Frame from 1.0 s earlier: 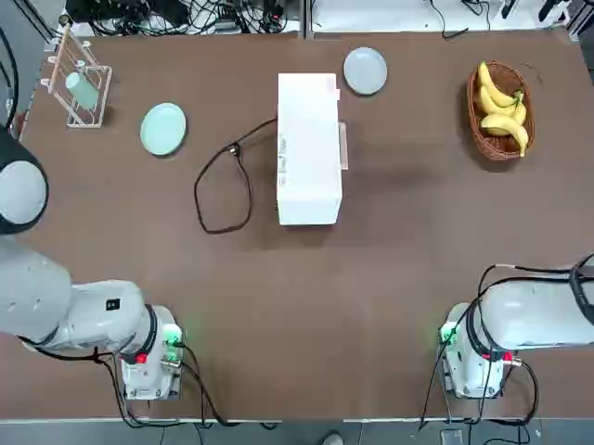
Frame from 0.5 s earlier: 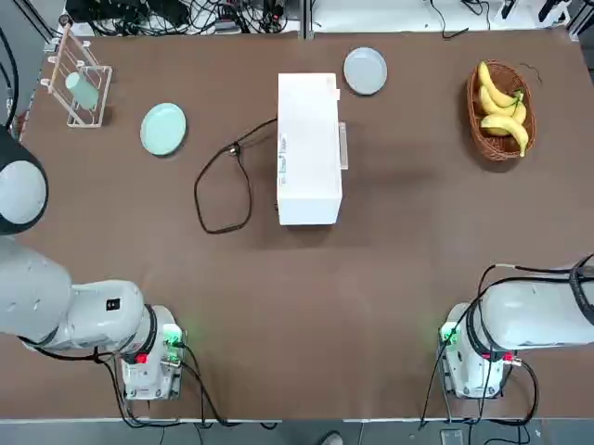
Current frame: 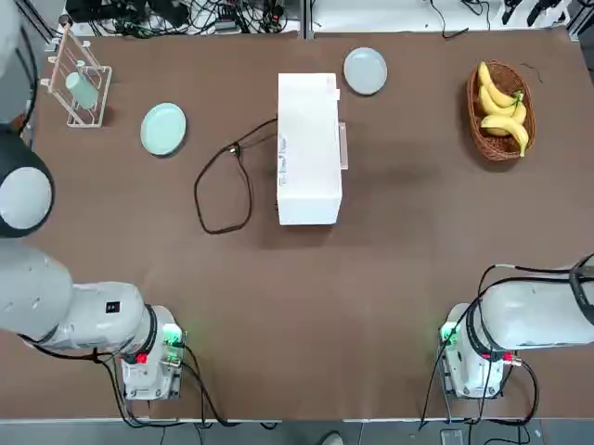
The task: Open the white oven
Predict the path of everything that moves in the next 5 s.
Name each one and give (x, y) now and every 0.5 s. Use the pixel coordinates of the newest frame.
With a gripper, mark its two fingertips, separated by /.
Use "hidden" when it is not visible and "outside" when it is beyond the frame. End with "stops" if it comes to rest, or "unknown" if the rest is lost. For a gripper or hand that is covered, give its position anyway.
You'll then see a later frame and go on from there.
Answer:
white oven door: (341, 148) (341, 148) (341, 148) (341, 148) (341, 148) (341, 148) (341, 148) (341, 148) (343, 150) (345, 151) (357, 174)
left gripper: outside outside (275, 116)/(278, 114) (281, 131)/(285, 130) (287, 143)/(291, 142) stops
right gripper: (505, 24)/(530, 26) (447, 64)/(463, 65) (389, 103)/(395, 105) (359, 126)/(362, 128) (351, 135)/(353, 137) (348, 137)/(351, 140) (344, 136)/(347, 139) (342, 138)/(345, 141) (346, 139)/(348, 141) (351, 139)/(354, 142) (382, 153)/(385, 156)

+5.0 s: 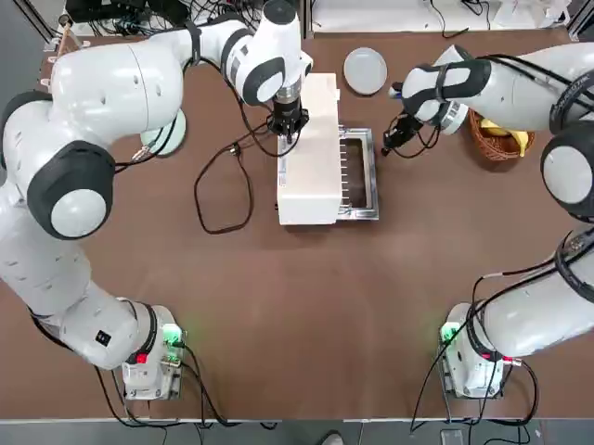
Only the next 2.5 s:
left gripper: (288, 144)/(291, 143) (288, 140)/(291, 139) (241, 87)/(259, 83) (213, 56)/(239, 49) outside outside
right gripper: (382, 153)/(385, 156) (415, 145)/(418, 147) (462, 76)/(481, 74) (495, 30)/(525, 27) (505, 16)/(539, 17) (510, 14)/(545, 15)

